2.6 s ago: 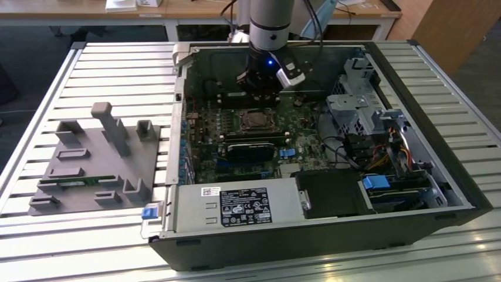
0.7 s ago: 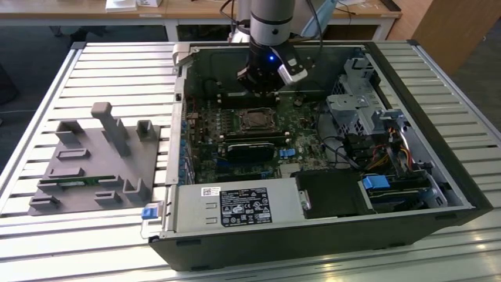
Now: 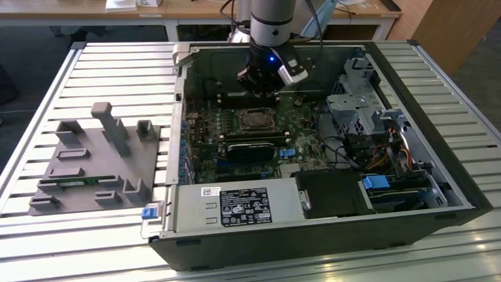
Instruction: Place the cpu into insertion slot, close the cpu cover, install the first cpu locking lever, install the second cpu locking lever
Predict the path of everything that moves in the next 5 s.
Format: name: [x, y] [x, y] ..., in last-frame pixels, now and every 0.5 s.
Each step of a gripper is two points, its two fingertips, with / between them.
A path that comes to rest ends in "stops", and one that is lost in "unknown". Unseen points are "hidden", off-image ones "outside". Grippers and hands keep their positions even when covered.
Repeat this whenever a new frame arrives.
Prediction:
gripper: [261, 106]/[261, 106] [262, 107]/[261, 107] [262, 108]/[262, 108] [262, 109]/[262, 109] [262, 110]/[262, 110] [263, 112]/[262, 112] [263, 115]/[263, 115] [264, 115]/[263, 115] [264, 110]/[264, 110] [264, 112]/[264, 112] [265, 118]/[265, 118]

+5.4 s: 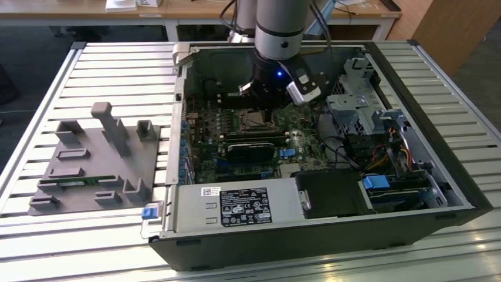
gripper: [266, 122]/[266, 122] [265, 126]/[265, 126] [255, 127]/[255, 127] [251, 130]/[251, 130] [250, 132]/[250, 132] [249, 131]/[249, 131] [249, 131]/[249, 131] [248, 133]/[248, 133] stops

